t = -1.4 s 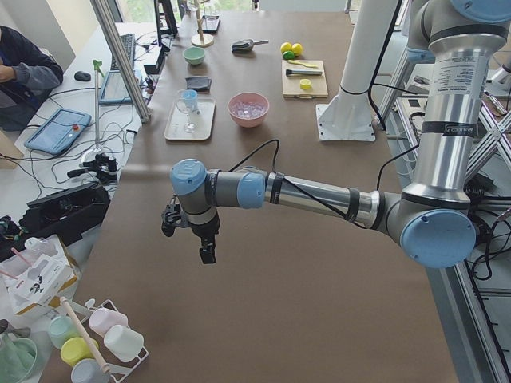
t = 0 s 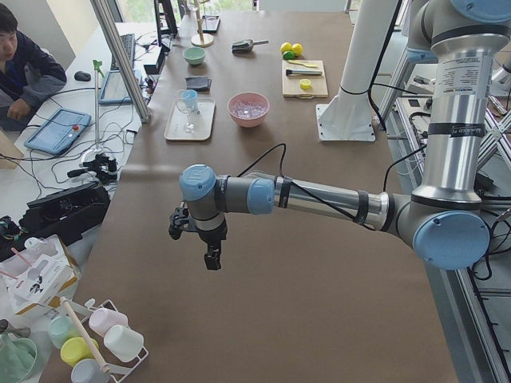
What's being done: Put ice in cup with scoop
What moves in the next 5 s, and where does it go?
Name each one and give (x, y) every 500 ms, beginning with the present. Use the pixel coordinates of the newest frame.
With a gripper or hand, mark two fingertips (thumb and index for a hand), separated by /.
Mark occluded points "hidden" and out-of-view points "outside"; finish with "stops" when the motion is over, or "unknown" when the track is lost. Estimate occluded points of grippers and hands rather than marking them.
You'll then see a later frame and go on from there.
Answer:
metal scoop: (246, 45) (246, 45) (246, 45) (246, 45) (246, 45) (246, 45) (246, 46) (244, 45) (241, 36) (239, 32) (237, 29)
seated person's hand: (11, 109)/(10, 117) (14, 110)/(13, 118) (17, 111)/(17, 119) (18, 111)/(18, 120) (18, 111)/(18, 120) (18, 111)/(18, 120) (18, 111)/(18, 120) (17, 111)/(17, 120) (16, 111)/(16, 120) (11, 90)/(12, 99) (6, 68)/(8, 75)
robot's left gripper: (218, 268)/(223, 242) (212, 252)/(219, 227) (209, 228)/(221, 207) (211, 226)/(223, 206) (214, 236)/(225, 214) (210, 218)/(223, 198) (217, 191)/(232, 174) (227, 170)/(244, 157) (241, 154)/(260, 145) (256, 143)/(275, 138) (258, 135)/(276, 131)
robot's right gripper: (256, 11)/(253, 4) (257, 14)/(256, 8) (254, 30)/(253, 24) (256, 41)/(254, 34) (260, 45)/(258, 38) (264, 49)/(261, 41) (265, 50)/(263, 44) (264, 49)/(263, 47) (261, 42)/(260, 40) (257, 33)/(255, 32) (254, 28)/(251, 26)

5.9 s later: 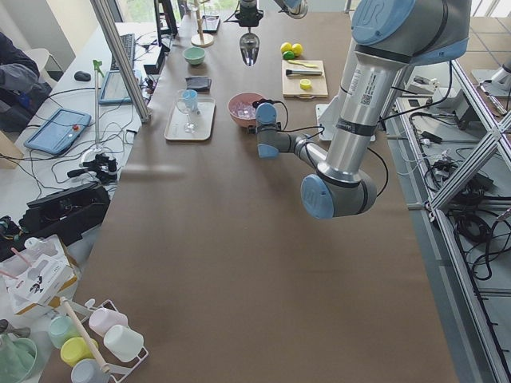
metal scoop: (249, 47) (254, 66) (256, 80) (255, 83) (251, 85) (247, 87) (245, 92) (245, 94) (245, 95) (244, 96) (245, 91)
robot's right gripper: (252, 29)/(248, 29) (251, 46)/(247, 46) (254, 57)/(250, 58) (253, 58)/(249, 59) (250, 55)/(246, 56) (249, 58)/(244, 58) (250, 66)/(246, 66) (251, 75)/(248, 75) (251, 83)/(247, 82) (253, 82)/(250, 81) (257, 80)/(253, 78)

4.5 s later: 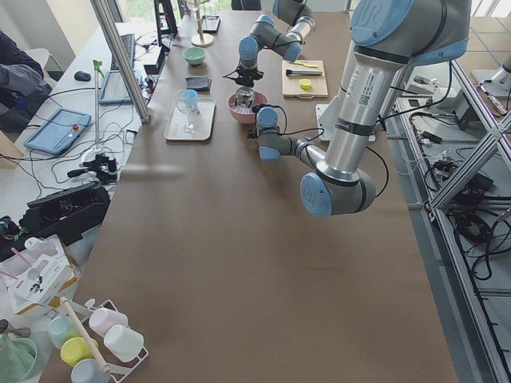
metal scoop: (244, 97) (245, 92) (242, 83) (237, 73) (231, 66) (222, 65) (215, 66) (208, 66) (206, 67) stops
standing person's hand: outside outside outside outside outside (53, 8)/(51, 12) (45, 19)/(45, 24) (37, 29)/(38, 35) stops
robot's left gripper: (253, 138)/(270, 137) (253, 139)/(271, 138) (254, 140)/(271, 138) (253, 140)/(271, 138) (253, 139)/(271, 138) (253, 140)/(270, 138) (253, 140)/(270, 137) (253, 138)/(270, 135) (252, 139)/(269, 136) (243, 145)/(261, 140) (230, 153)/(248, 146)
robot's right gripper: (253, 82)/(249, 81) (257, 80)/(253, 78) (257, 81)/(254, 79) (257, 77)/(254, 75) (248, 67)/(245, 66) (243, 68)/(240, 67) (236, 65)/(234, 63) (231, 57)/(229, 55) (226, 53)/(224, 51) (224, 51)/(221, 50) (222, 51)/(220, 50)

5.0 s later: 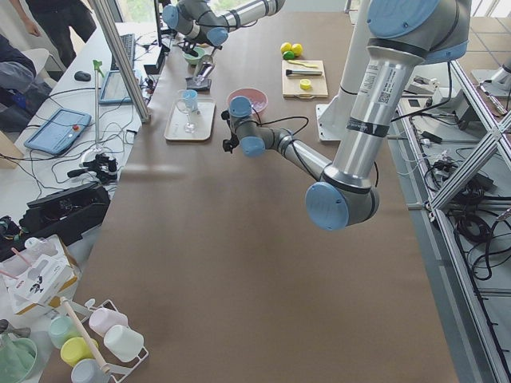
metal scoop: (204, 69) (201, 59) (198, 49) (198, 39) (216, 26) (231, 26) (236, 30) (238, 36) (240, 39) stops
standing person's hand: (38, 30)/(39, 36) (39, 30)/(39, 36) (39, 30)/(40, 35) (39, 30)/(40, 35) (39, 30)/(40, 35) (40, 28)/(41, 34) (44, 24)/(45, 30) (51, 20)/(51, 26) (48, 18)/(48, 24) (41, 18)/(40, 23) (51, 18)/(49, 24)
robot's left gripper: (231, 153)/(249, 146) (215, 174)/(232, 164) (198, 219)/(214, 204) (198, 257)/(205, 233) (201, 276)/(204, 249) (202, 278)/(205, 250) (204, 283)/(209, 255) (207, 286)/(212, 258) (211, 286)/(215, 257) stops
robot's right gripper: (222, 51)/(220, 50) (220, 51)/(217, 50) (216, 46)/(213, 45) (220, 30)/(218, 29) (239, 25)/(238, 23) (252, 31)/(252, 29) (256, 38)/(257, 36) (257, 42)/(257, 41) (259, 44)/(259, 43) stops

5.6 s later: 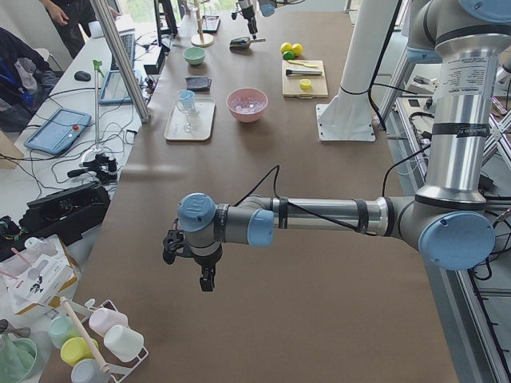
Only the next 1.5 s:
standing person's hand: (68, 18)/(65, 25) (96, 21)/(96, 29) outside outside
robot's right gripper: (256, 44)/(257, 38) (247, 19)/(248, 13) (254, 7)/(255, 1) (256, 7)/(257, 1)

